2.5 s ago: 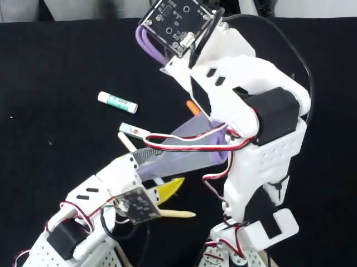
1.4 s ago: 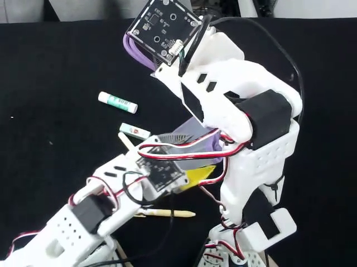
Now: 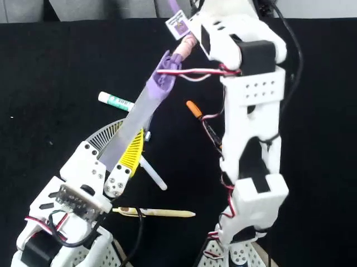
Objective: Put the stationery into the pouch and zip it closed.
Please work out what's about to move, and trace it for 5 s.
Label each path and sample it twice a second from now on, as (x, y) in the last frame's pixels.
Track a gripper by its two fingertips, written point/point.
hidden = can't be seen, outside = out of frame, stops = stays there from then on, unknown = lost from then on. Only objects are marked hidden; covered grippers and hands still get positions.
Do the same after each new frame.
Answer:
purple mesh zipper pouch: (136, 118) (131, 121) (126, 123) (126, 117) (144, 106) (155, 105) (183, 102) (241, 108) (263, 116) (228, 123) (215, 130)
left gripper: (128, 118)/(143, 128) (121, 120)/(137, 129) (115, 123)/(132, 130) (115, 117)/(134, 125) (116, 117)/(149, 133) (94, 100)/(135, 108) (87, 83)/(122, 84) (85, 78)/(119, 77) (82, 77)/(114, 75) (80, 77)/(109, 72) (87, 86)/(110, 78)
right gripper: (183, 7)/(192, 1) (194, 9)/(203, 4) (205, 11)/(213, 7) (234, 4)/(243, 0) outside outside outside outside outside outside (256, 7)/(265, 2)

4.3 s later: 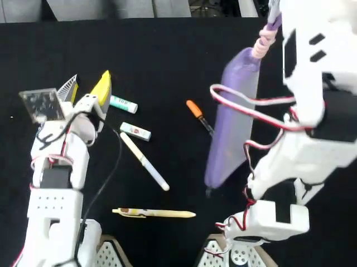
purple mesh zipper pouch: (233, 118) (220, 130) (206, 123) (205, 125) (206, 126) (208, 130) (207, 136) (228, 147) (247, 178) (237, 167) (213, 137)
green and white glue stick: (118, 102) (118, 102) (118, 102) (118, 102) (115, 103) (117, 87) (127, 50) (142, 38) (155, 38) (106, 28) (73, 22)
left gripper: (76, 75)/(108, 71) (86, 80)/(110, 74) (84, 100)/(107, 87) (93, 104)/(109, 92) (99, 104)/(110, 94) (107, 83)/(117, 76) (115, 39)/(126, 32) (131, 25)/(145, 16) (146, 26)/(161, 18) (94, 24)/(106, 13) (59, 22)/(67, 10)
right gripper: outside (260, 7)/(269, 1) (244, 9)/(253, 4) (243, 9)/(252, 4) (246, 11)/(255, 6) (241, 23)/(250, 18) (221, 43)/(229, 38) (229, 94)/(237, 88) (237, 122)/(244, 116) (240, 49)/(249, 46) (259, 0)/(272, 0)

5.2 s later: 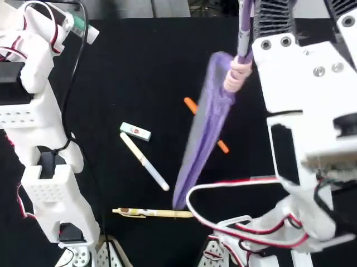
purple mesh zipper pouch: (203, 129) (206, 145) (209, 161) (196, 127) (189, 127) (162, 128) (176, 124) (189, 120) (202, 116) (202, 127) (210, 185)
green and white glue stick: (73, 22) (73, 22) (73, 22) (73, 22) (73, 22) (73, 22) (73, 22) (73, 22) (73, 22) (124, 27) (177, 45)
left gripper: (59, 22)/(67, 10) (59, 22)/(67, 10) (59, 22)/(67, 10) (59, 22)/(67, 10) (59, 22)/(67, 10) (59, 22)/(67, 10) (59, 22)/(67, 10) (59, 22)/(67, 10) (59, 22)/(67, 10) (102, 12)/(115, 2) (165, 30)/(183, 21)
right gripper: (271, 0)/(284, 0) (276, 0)/(290, 0) (282, 0)/(296, 0) outside outside (159, 0)/(173, 0) (192, 1)/(205, 0) (226, 1)/(237, 0) (259, 2)/(269, 0) (279, 41)/(289, 37) (285, 38)/(295, 35)

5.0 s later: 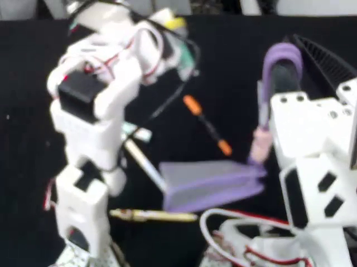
purple mesh zipper pouch: (210, 185) (212, 178) (213, 175) (211, 169) (207, 153) (206, 150) (211, 174) stops
green and white glue stick: (177, 45) (160, 110) (171, 147) (189, 155) (192, 145) hidden hidden hidden hidden hidden hidden
left gripper: (165, 30)/(183, 21) (145, 84)/(173, 86) (158, 122)/(187, 133) (180, 136)/(204, 152) (185, 130)/(205, 146) (183, 128)/(203, 145) (134, 101)/(161, 110) (99, 74)/(122, 63) (170, 96)/(187, 88) (187, 110)/(204, 101) (193, 110)/(206, 103)
right gripper: (285, 38)/(295, 35) (268, 15)/(277, 11) (261, 6)/(269, 1) (261, 5)/(269, 1) (261, 5)/(269, 0) (261, 4)/(269, 0) (261, 4)/(269, 0) (261, 7)/(269, 3) stops

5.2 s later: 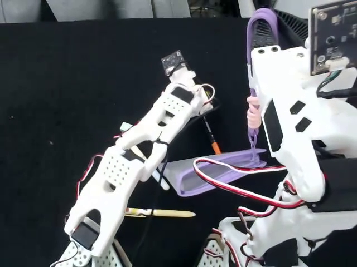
orange and black marker: (207, 125) (194, 123) (171, 101) (160, 81) (166, 97) (172, 113) (178, 122) (185, 130) (186, 144) (183, 162) (180, 180)
left gripper: (195, 110)/(206, 104) (183, 107)/(192, 103) (156, 85)/(165, 79) (145, 58)/(155, 52) (155, 63)/(169, 60) (165, 67)/(182, 68) (172, 80)/(190, 83) (178, 93)/(196, 100) (160, 96)/(180, 100) (127, 90)/(149, 89) (94, 84)/(117, 78)
right gripper: (261, 7)/(269, 4) (259, 8)/(268, 5) (259, 8)/(268, 5) (259, 8)/(268, 5) (259, 8)/(268, 5) (259, 8)/(268, 5) (259, 10)/(267, 6) (258, 12)/(266, 8) (256, 11)/(264, 8) (254, 10)/(262, 6) (251, 8)/(260, 5)

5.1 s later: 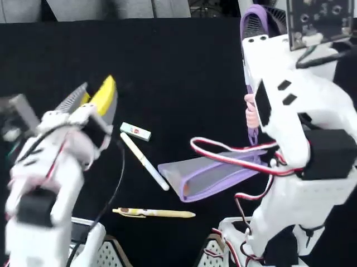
purple mesh zipper pouch: (212, 174) (212, 174) (212, 174) (212, 174) (212, 174) (212, 174) (212, 174) (215, 174) (220, 166) (217, 158) (209, 155)
green and white glue stick: hidden hidden hidden hidden hidden hidden hidden (176, 177) (181, 176) stops
orange and black marker: (180, 184) (180, 184) (180, 184) (180, 184) (180, 184) (180, 184) (180, 184) (183, 184) (193, 179) (197, 176) (195, 176)
cream and pale blue pen: (144, 161) (144, 161) (144, 161) (142, 160) (135, 157) (134, 142) (137, 118) (164, 134) (179, 146) (159, 146) (133, 151)
left gripper: (87, 83)/(111, 76) (105, 124)/(125, 112) (116, 151)/(131, 137) (122, 152)/(135, 142) (118, 146)/(130, 139) (114, 128)/(127, 122) (110, 101)/(126, 95) (142, 113)/(161, 114) (158, 124)/(180, 131) (131, 128)/(153, 133) (102, 135)/(122, 138)
right gripper: (251, 8)/(259, 4) (251, 7)/(259, 4) (251, 7)/(259, 4) (251, 7)/(259, 4) (251, 7)/(259, 4) (251, 7)/(259, 4) (251, 7)/(259, 4) (251, 7)/(259, 4) (251, 7)/(259, 4) (225, 7)/(233, 3) (191, 7)/(199, 2)

